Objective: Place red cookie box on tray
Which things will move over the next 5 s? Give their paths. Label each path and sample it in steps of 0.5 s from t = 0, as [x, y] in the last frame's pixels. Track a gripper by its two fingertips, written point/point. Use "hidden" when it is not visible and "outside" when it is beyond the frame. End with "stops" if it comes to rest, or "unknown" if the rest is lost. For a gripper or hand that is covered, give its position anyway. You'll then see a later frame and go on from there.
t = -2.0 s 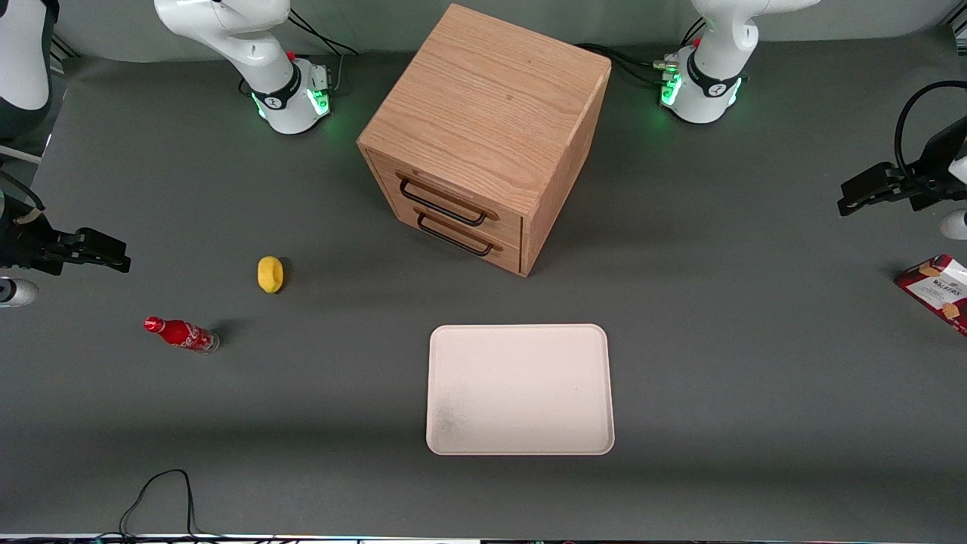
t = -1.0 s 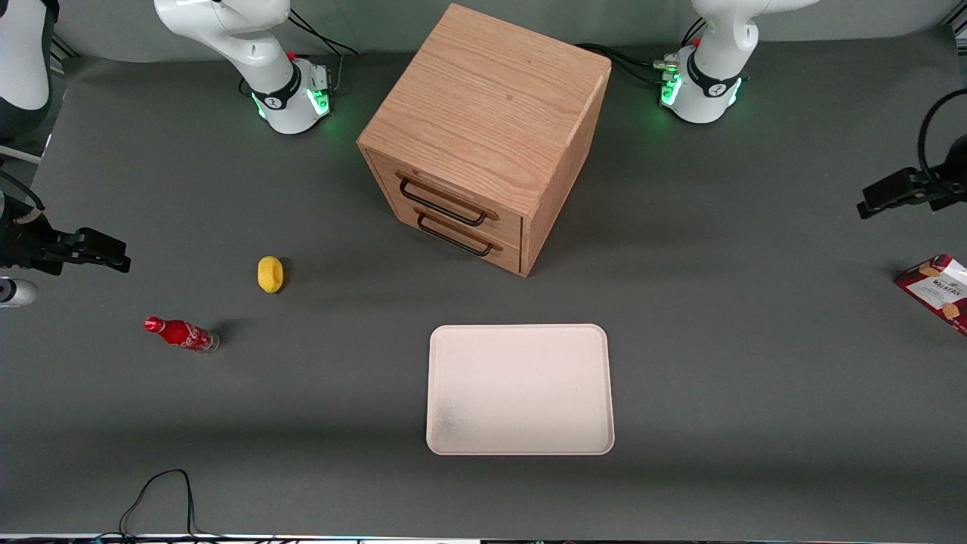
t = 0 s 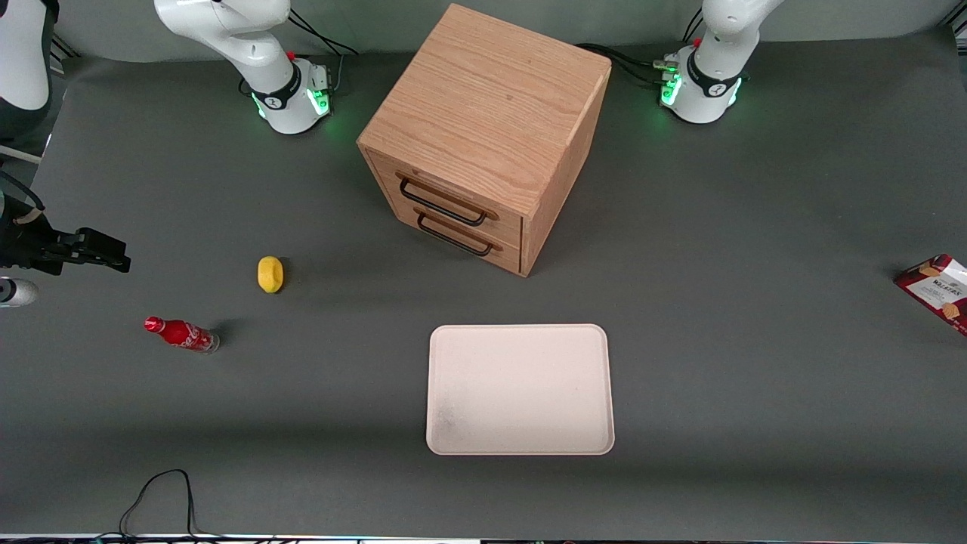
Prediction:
red cookie box: [953, 298] [953, 298] [953, 298] [953, 298] [955, 296] [960, 291] [964, 285] hidden hidden [965, 257] [828, 286]
gripper: outside outside outside outside outside outside outside outside outside outside [839, 288]/[840, 287]

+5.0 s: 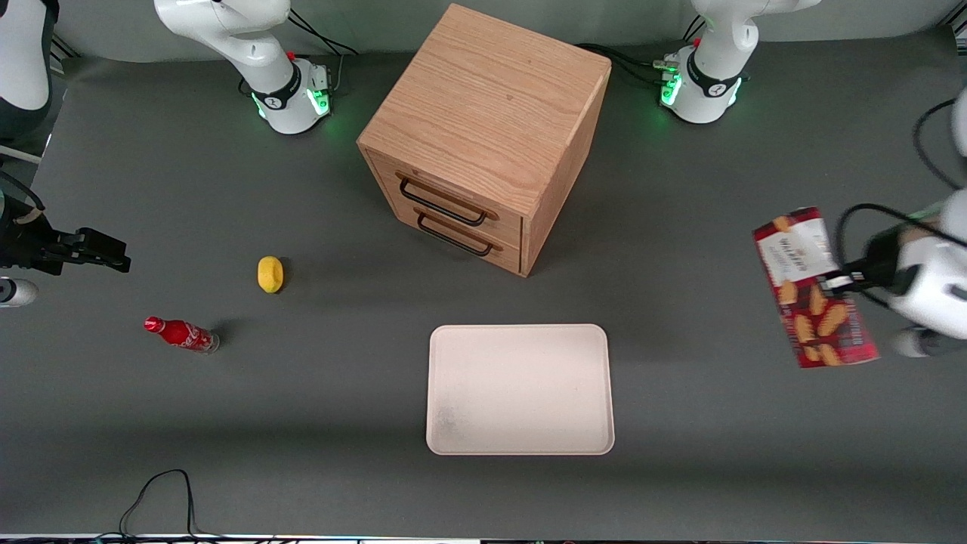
red cookie box: [814, 289] [720, 296] [668, 305] [609, 329] [603, 367] [599, 381] stops
gripper: [825, 288]/[827, 288] [727, 297]/[728, 297] [674, 303]/[676, 303] [614, 322]/[615, 322] [601, 373]/[602, 373] [601, 385]/[602, 385] [599, 385]/[600, 385] [597, 385]/[604, 384] [586, 379]/[629, 375] [624, 316]/[681, 308] [679, 251]/[743, 237]

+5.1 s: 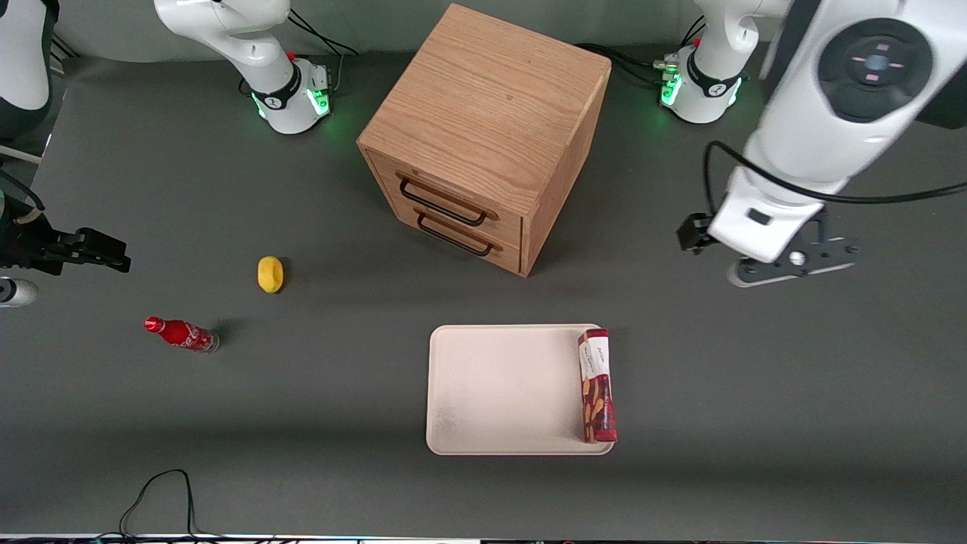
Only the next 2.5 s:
gripper: [698, 249]/[762, 235] [764, 263]/[826, 249] [841, 251]/[903, 239] [841, 242]/[905, 232] [834, 224]/[899, 218] [825, 222]/[890, 218]

